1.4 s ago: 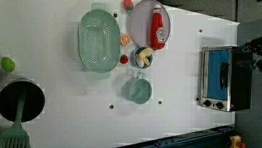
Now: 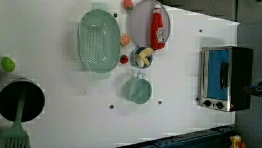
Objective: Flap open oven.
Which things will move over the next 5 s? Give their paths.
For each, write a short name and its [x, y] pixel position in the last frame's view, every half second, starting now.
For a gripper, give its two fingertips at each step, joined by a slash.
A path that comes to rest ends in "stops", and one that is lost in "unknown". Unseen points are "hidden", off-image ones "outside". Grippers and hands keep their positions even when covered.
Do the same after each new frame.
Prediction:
blue oven door with black handle: [218, 75] [218, 75] [218, 75] [218, 75] [218, 75] [218, 75] [212, 75] [204, 75] [198, 74] [196, 74] [196, 74]
robot gripper: [246, 92]/[244, 89] [247, 85]/[246, 82] [241, 82]/[241, 80] [234, 82]/[234, 80] [230, 80]/[230, 78] [226, 79]/[226, 77] [214, 78]/[214, 76] [200, 77]/[200, 75] [190, 77]/[190, 75] [184, 74]/[184, 72] [188, 68]/[188, 65]

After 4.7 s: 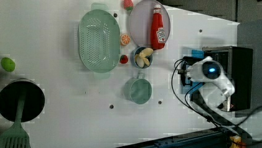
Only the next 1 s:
robot gripper: [183, 73]/[183, 71] [195, 68]/[195, 65] [216, 76]/[216, 72]

